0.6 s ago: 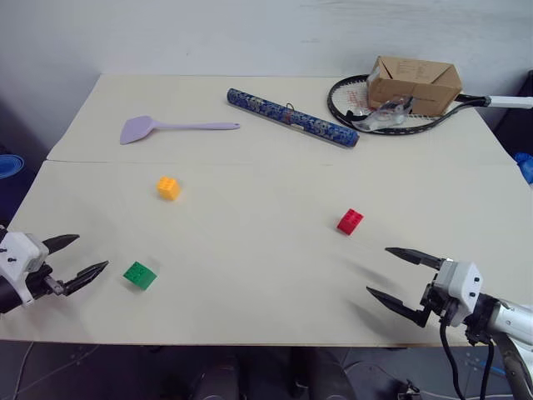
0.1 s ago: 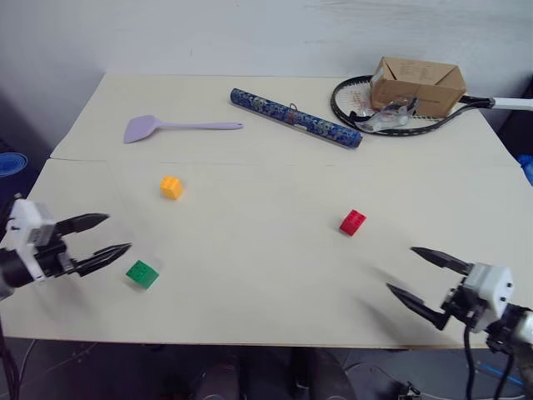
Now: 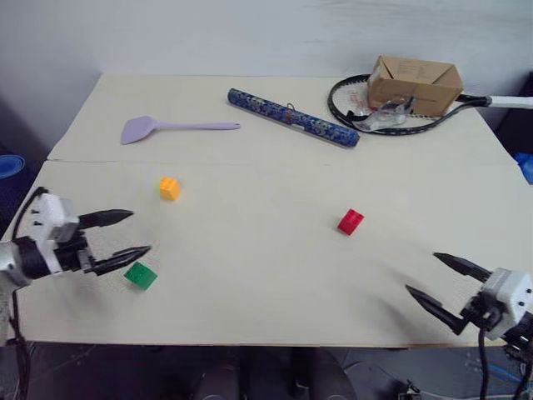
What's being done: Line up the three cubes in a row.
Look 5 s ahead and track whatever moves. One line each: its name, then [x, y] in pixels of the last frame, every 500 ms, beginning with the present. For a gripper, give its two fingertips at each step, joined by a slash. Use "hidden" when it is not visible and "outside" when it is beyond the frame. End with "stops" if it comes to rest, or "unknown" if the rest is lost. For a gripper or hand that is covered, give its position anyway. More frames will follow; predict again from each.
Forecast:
red toy brick: [351, 222] [351, 221] [351, 221] [329, 234] [301, 252] stops
green toy brick: [140, 276] [140, 276] [140, 276] [138, 277] [135, 279] [133, 280] [135, 278] [134, 280] [160, 270] [255, 252] [255, 255]
left gripper: [134, 212]/[152, 247] [167, 213]/[179, 250] [200, 213]/[207, 254] [199, 220]/[207, 260] [199, 226]/[207, 267] [149, 236]/[165, 269] [43, 288]/[73, 304] [111, 265]/[137, 286] [154, 261]/[171, 274] [257, 239]/[261, 261] [234, 233]/[240, 264]
right gripper: [432, 253]/[405, 285] [390, 231]/[371, 255] [347, 208]/[336, 225] [321, 225]/[318, 241] [290, 245]/[294, 264] [305, 223]/[309, 266] [346, 238]/[341, 282] [313, 244]/[315, 298] [325, 240]/[323, 291] [371, 243]/[360, 288] [372, 242]/[360, 287]

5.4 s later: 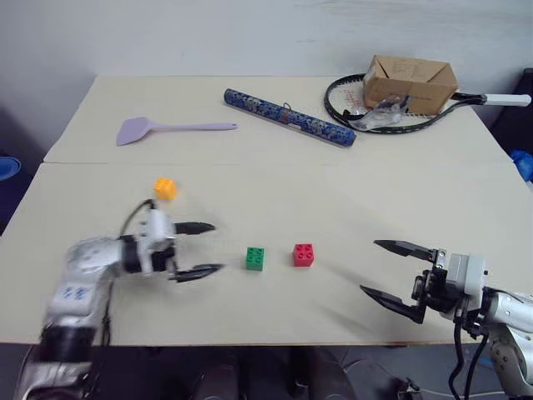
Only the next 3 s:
yellow toy brick: [166, 189] [174, 187] [167, 189] [167, 188] [172, 205] [199, 258] [194, 257]
left gripper: [216, 227]/[224, 266] [55, 235]/[91, 237] [142, 166]/[172, 173] [162, 179]/[181, 184] [181, 193]/[185, 212] [212, 249]/[210, 267] [201, 232]/[197, 268]
right gripper: [373, 242]/[360, 286] [369, 212]/[348, 250] [359, 202]/[335, 239] [363, 208]/[336, 242] [365, 208]/[340, 243] [364, 216]/[342, 254] [365, 220]/[346, 261]

